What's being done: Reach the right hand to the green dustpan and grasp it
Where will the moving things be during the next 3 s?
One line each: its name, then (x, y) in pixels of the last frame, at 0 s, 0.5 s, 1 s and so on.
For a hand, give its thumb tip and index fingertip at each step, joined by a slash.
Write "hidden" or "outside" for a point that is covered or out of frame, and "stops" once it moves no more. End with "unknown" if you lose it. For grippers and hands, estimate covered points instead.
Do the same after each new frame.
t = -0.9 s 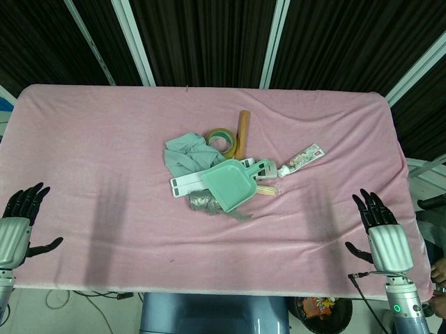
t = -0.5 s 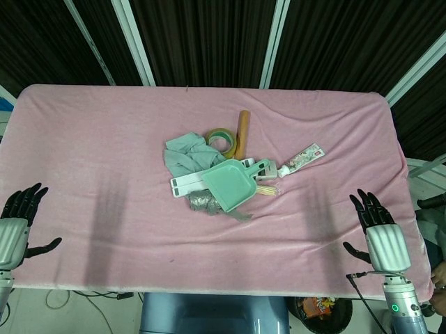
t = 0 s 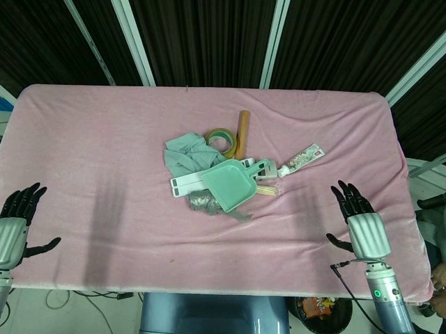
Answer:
green plastic dustpan: (232, 183) (232, 183) (229, 181) (220, 177) (218, 172) (213, 165) (231, 189)
right robot hand: (328, 235)/(332, 186) (277, 215)/(279, 167) (251, 207)/(253, 161) (226, 198)/(229, 155) (220, 183)/(219, 167) (219, 175)/(216, 164) (244, 201)/(241, 191)

